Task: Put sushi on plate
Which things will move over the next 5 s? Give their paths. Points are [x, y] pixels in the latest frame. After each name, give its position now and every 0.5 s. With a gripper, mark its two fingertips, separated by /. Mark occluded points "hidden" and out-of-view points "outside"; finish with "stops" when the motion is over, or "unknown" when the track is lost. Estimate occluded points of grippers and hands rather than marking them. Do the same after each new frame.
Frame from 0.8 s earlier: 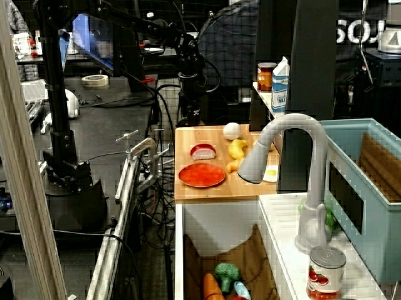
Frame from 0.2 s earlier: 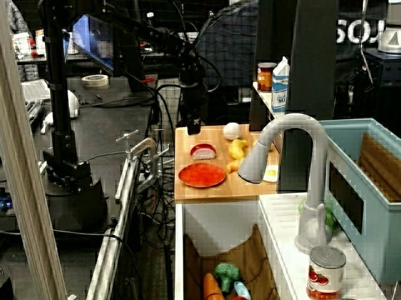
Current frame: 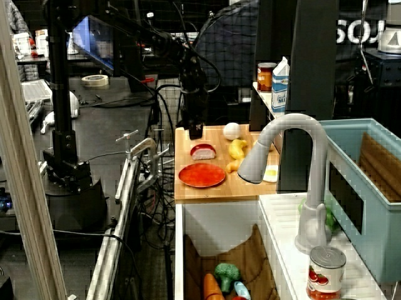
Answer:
red and white toy sushi: [203, 152] [202, 149] [196, 144] [182, 136] [169, 129] [160, 125] [169, 138] [178, 152] [184, 160] [189, 165] [189, 165]
black robot gripper: [196, 139]/[191, 128] [203, 149]/[197, 139] [202, 152]/[196, 142] [189, 144]/[184, 135] [176, 136]/[172, 127] [167, 132]/[164, 123] [176, 147]/[174, 138] [186, 162]/[184, 152] [189, 165]/[187, 157] stops

